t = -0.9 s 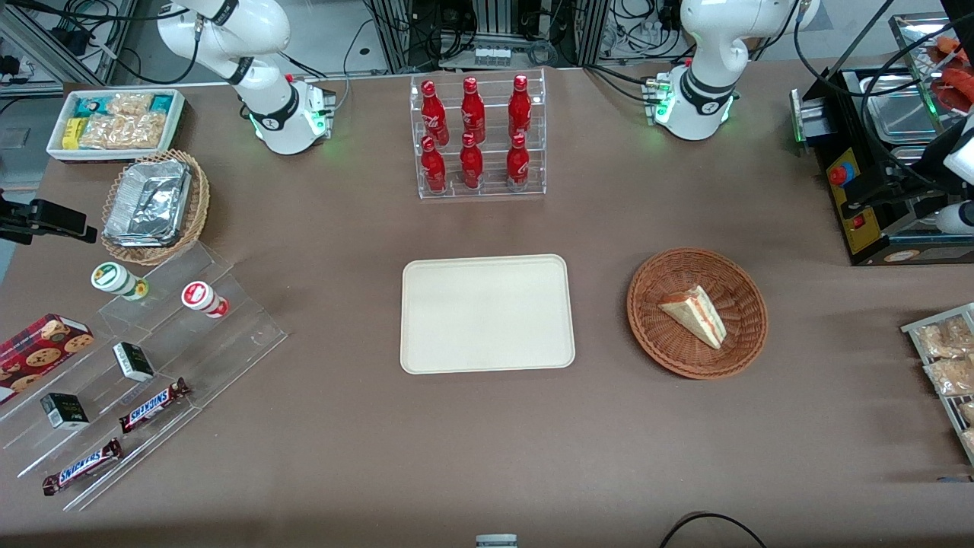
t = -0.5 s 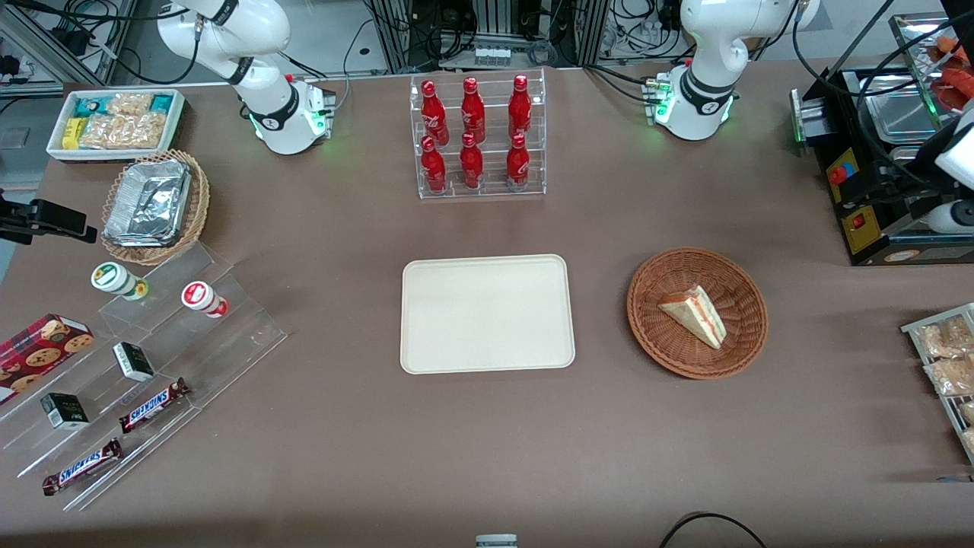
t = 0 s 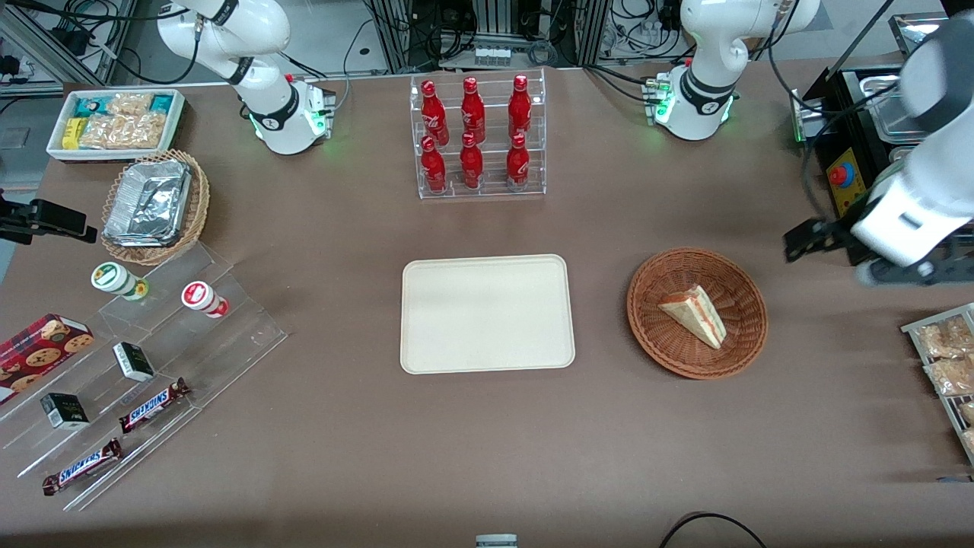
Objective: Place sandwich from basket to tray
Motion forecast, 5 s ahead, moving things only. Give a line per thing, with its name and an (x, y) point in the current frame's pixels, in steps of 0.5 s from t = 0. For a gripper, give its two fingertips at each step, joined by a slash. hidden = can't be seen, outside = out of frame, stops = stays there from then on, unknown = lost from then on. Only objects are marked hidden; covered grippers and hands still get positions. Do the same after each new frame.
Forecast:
triangular sandwich: (694, 315) (694, 315) (694, 315) (694, 315) (694, 315) (699, 316) (667, 313) (601, 305) (525, 315) (495, 318) (491, 318)
gripper: (787, 260)/(846, 258) (714, 301)/(758, 288) (688, 309)/(724, 289) (675, 310)/(708, 291) (678, 313)/(709, 294) (690, 311)/(701, 304) (696, 290)/(703, 287) (597, 282)/(604, 280) (514, 293)/(522, 292) (489, 302)/(496, 302) (487, 302)/(494, 302)

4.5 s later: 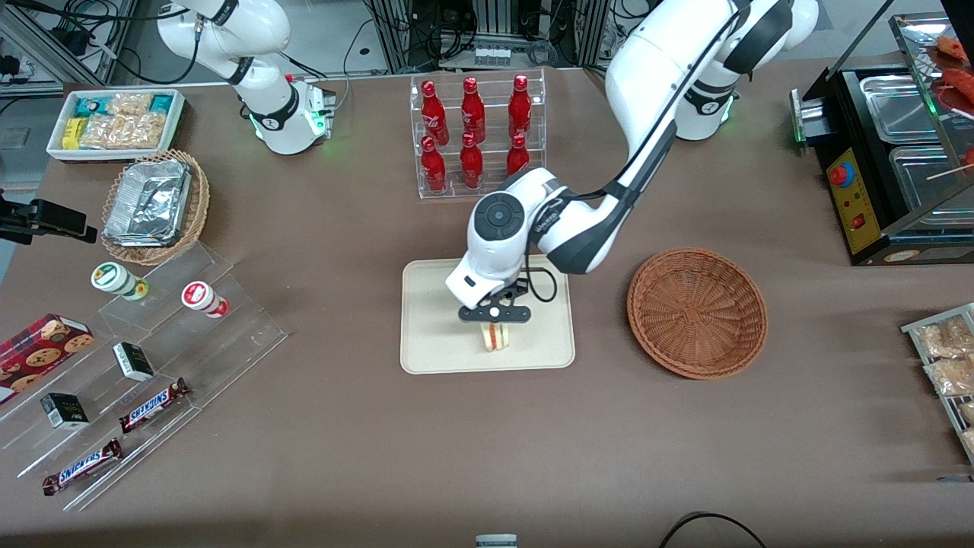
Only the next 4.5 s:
gripper: (488, 302)/(495, 302) (487, 302)/(494, 302) (477, 303)/(498, 304) (475, 304)/(520, 299) (553, 297)/(605, 280) (656, 274)/(714, 257) (759, 233)/(824, 225) (804, 198)/(872, 197) (843, 197)/(911, 198) (843, 205)/(911, 207)

